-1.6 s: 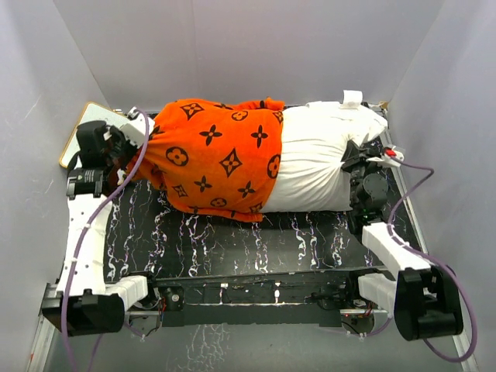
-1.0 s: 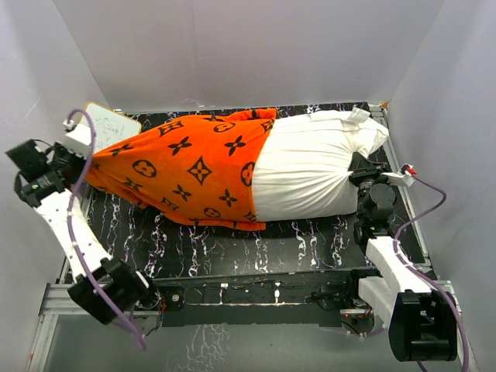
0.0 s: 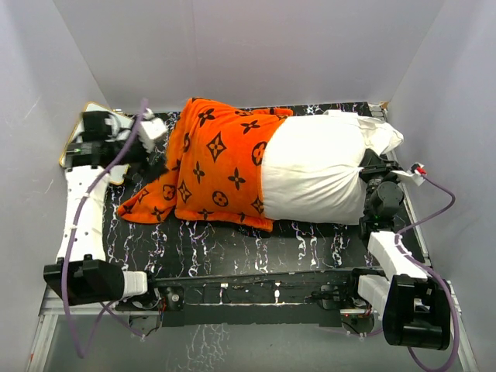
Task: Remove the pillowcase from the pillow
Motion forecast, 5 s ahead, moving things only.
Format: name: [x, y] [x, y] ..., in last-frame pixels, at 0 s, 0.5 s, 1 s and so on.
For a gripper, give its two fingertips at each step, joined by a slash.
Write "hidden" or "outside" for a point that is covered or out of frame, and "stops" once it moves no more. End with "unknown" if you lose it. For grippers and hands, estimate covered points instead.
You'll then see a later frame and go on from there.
white pillow: [274, 165] [275, 162] [276, 158] [264, 159] [251, 160] [248, 157] [245, 154] [248, 154] [251, 158] [254, 160] [254, 153]
orange patterned pillowcase: [215, 165] [214, 161] [213, 157] [200, 152] [187, 149] [191, 147] [195, 145] [200, 148] [204, 156] [206, 162] [202, 149]
robot's left gripper: [153, 145]/[168, 170] [164, 193]/[175, 214] [173, 197]/[174, 198] [118, 141]/[119, 142] [152, 122]/[153, 123] [168, 119]/[170, 120] [163, 104]/[165, 106] [112, 73]/[114, 75] [120, 43]/[121, 46] [171, 124]/[172, 125] [175, 95]/[177, 97]
robot's right gripper: [368, 149]/[369, 150] [359, 131]/[360, 132] [353, 128]/[354, 129] [355, 132]/[361, 137] [334, 146]/[356, 157] [301, 176]/[323, 178] [304, 170]/[306, 171] [332, 165]/[333, 166] [339, 164]/[340, 165] [328, 145]/[346, 158] [335, 164]/[360, 174]

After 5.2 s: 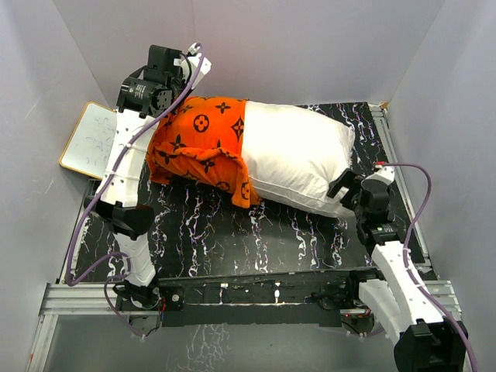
white pillow: [254, 151] [253, 144] [243, 172] [243, 168] [243, 163] [246, 156] [251, 149] [257, 146] [260, 146] [260, 151] [264, 154]
orange patterned pillowcase: [201, 146] [198, 139] [189, 177] [187, 173] [185, 169] [184, 159] [186, 148] [190, 143] [193, 138] [194, 135] [192, 131]
robot's left gripper: [172, 99]/[173, 100] [170, 95]/[172, 97] [143, 69]/[160, 88] [221, 73]/[234, 105] [265, 166]/[252, 198] [249, 174]/[248, 177] [167, 157]/[167, 158] [142, 136]/[156, 164] [140, 172]/[159, 188] [157, 168]/[158, 169] [151, 121]/[152, 122]
robot's right gripper: [331, 182]/[354, 193] [326, 169]/[327, 170] [336, 129]/[337, 130] [324, 128]/[325, 129] [322, 122]/[323, 122] [328, 125]/[329, 126] [334, 127]/[335, 128] [341, 125]/[342, 126] [340, 125]/[342, 126] [343, 125]/[361, 140] [339, 147]/[355, 162]

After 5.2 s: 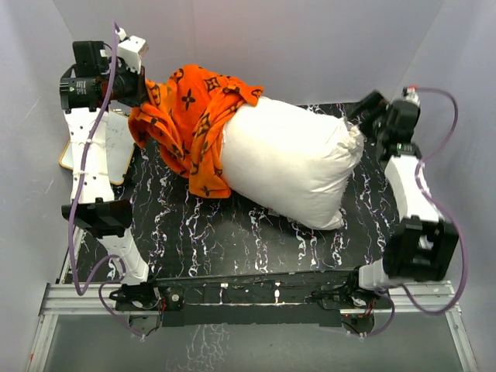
white pillow: [268, 152] [265, 143] [262, 139] [255, 137] [231, 138] [267, 142] [278, 151] [286, 155] stops
orange patterned pillowcase: [190, 129] [195, 141] [196, 146] [192, 148] [175, 151] [202, 148] [162, 163] [195, 183] [199, 185] [199, 184] [194, 175]
robot's left gripper: [151, 96]/[152, 97] [143, 90]/[144, 91] [141, 99]/[142, 100] [140, 103]/[141, 103] [135, 102]/[137, 103] [77, 108]/[79, 109] [8, 158]/[10, 159] [117, 122]/[139, 150] [199, 195]/[209, 219] [210, 209]/[220, 227] [169, 187]/[170, 188]
robot's right gripper: [344, 109]/[361, 126] [362, 115]/[380, 134] [333, 144]/[345, 161] [318, 125]/[325, 137] [290, 124]/[291, 124] [356, 141]/[357, 143] [360, 148]/[361, 150] [369, 149]/[370, 151] [371, 152]/[372, 153] [371, 152]/[372, 154] [368, 148]/[369, 150]

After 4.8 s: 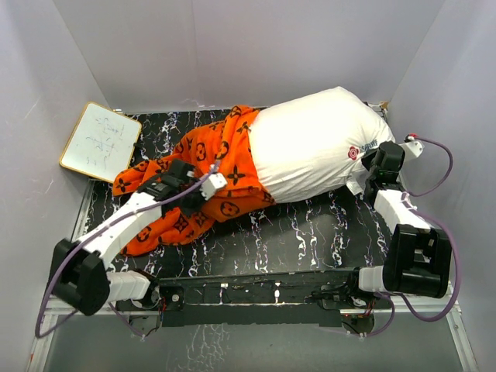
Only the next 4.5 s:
white pillow: [289, 155] [286, 151] [288, 159] [290, 165] [292, 163] stops
orange patterned pillowcase: [198, 181] [190, 168] [137, 148] [108, 139] [160, 185] [172, 195] stops
robot's left gripper: [198, 209]/[199, 210] [147, 175]/[148, 177] [40, 98]/[42, 98] [58, 48]/[61, 49] [137, 134]/[163, 144] [128, 143]/[157, 148] [149, 191]/[174, 192] [152, 189]/[176, 189] stops
robot's right gripper: [371, 151]/[372, 152] [371, 150]/[372, 152] [376, 158]/[377, 159] [374, 156]/[375, 158] [371, 150]/[380, 163] [380, 163]/[394, 186] [363, 182]/[382, 200] [352, 183]/[374, 196] [332, 183]/[357, 189] [325, 183]/[351, 185]

